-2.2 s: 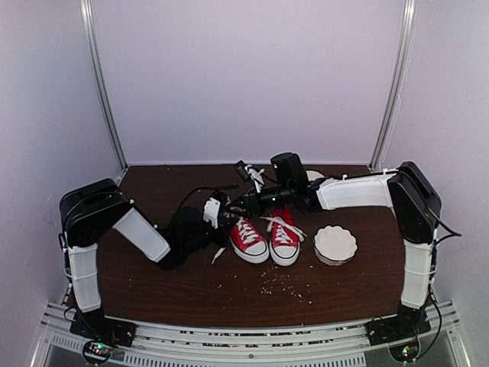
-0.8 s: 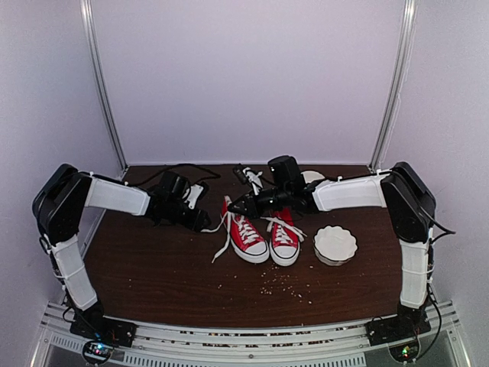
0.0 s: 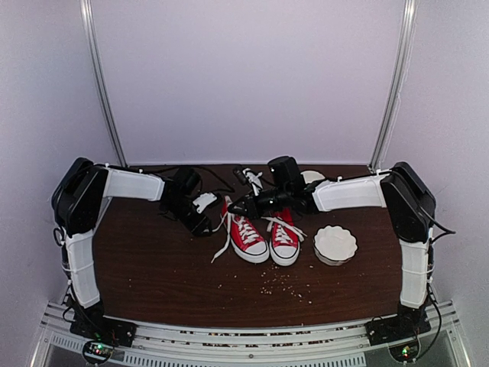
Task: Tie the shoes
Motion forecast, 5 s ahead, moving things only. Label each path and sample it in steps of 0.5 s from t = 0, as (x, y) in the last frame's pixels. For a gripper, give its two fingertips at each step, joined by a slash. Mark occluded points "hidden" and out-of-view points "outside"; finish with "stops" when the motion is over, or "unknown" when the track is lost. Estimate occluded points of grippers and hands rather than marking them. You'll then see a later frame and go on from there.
left gripper: (212, 232)/(207, 235) (205, 232)/(203, 233) (206, 236)/(203, 238) (206, 240)/(204, 242) (206, 243)/(204, 245) (201, 241)/(199, 243) (208, 239)/(206, 241) (237, 238)/(235, 240) (257, 237)/(254, 239) (268, 234)/(265, 237) (264, 231)/(262, 233)
right gripper: (228, 207)/(228, 210) (228, 209)/(228, 212) (229, 208)/(229, 211) (229, 208)/(230, 211) (230, 207)/(231, 210) (230, 208)/(230, 211) (230, 208)/(231, 211) (234, 207)/(235, 210) (236, 206)/(237, 209) stops

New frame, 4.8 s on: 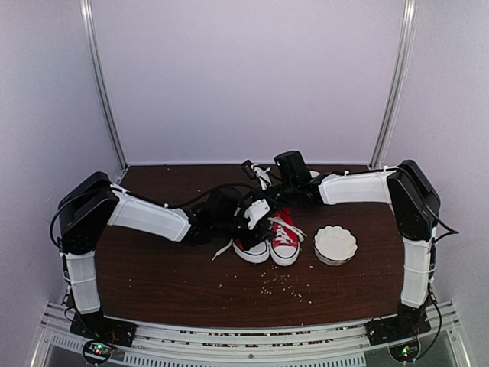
left gripper: (274, 233)/(271, 236) (252, 227)/(249, 229) (244, 221)/(243, 223) (240, 218)/(238, 221) stops
right gripper: (238, 205)/(239, 208) (235, 203)/(235, 206) (235, 203)/(235, 206) (233, 201)/(234, 204) (233, 202)/(235, 206) (239, 212)/(242, 216) (239, 213)/(242, 216) (238, 215)/(241, 218) (239, 219)/(243, 222) (236, 216)/(239, 219) (238, 216)/(240, 219)

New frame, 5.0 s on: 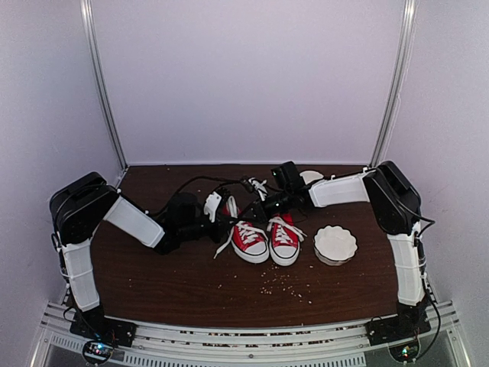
left gripper: (238, 219)/(237, 222) (236, 225)/(233, 230) (231, 230)/(232, 237) (235, 226)/(236, 233) (239, 222)/(241, 228) (242, 218)/(243, 224) (241, 216)/(240, 220) (239, 214)/(238, 217) stops
right gripper: (238, 216)/(240, 219) (238, 216)/(240, 219) (238, 216)/(240, 219) (238, 215)/(240, 218) (238, 215)/(240, 218) (239, 215)/(241, 218) (241, 214)/(244, 218) (243, 214)/(246, 218) (241, 193)/(245, 198) (239, 207)/(242, 210) (239, 209)/(242, 212)

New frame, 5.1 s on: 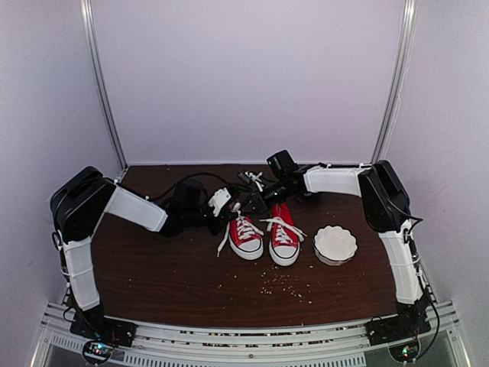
left gripper: (238, 214)/(236, 216) (238, 215)/(236, 217) (233, 216)/(235, 222) (226, 226)/(226, 232) (234, 234)/(232, 238) (236, 222)/(234, 227) (238, 217)/(235, 220) (234, 213)/(232, 215) stops

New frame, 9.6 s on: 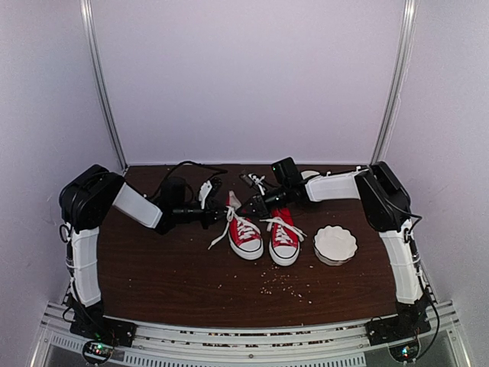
left gripper: (228, 208)/(227, 214) (229, 207)/(228, 214) (230, 207)/(229, 215) (231, 206)/(231, 215) (226, 213)/(229, 222) (230, 225)/(232, 233) (234, 225)/(236, 232) (238, 223)/(239, 228) (235, 228)/(234, 230) (225, 226)/(223, 229) (219, 227)/(218, 229)
right gripper: (235, 211)/(238, 214) (235, 209)/(238, 212) (236, 206)/(239, 210) (236, 203)/(239, 208) (238, 205)/(241, 210) (239, 213)/(242, 217) (238, 213)/(241, 217) (240, 213)/(243, 216) (248, 211)/(249, 214) (251, 213)/(253, 215) (254, 213)/(255, 216)

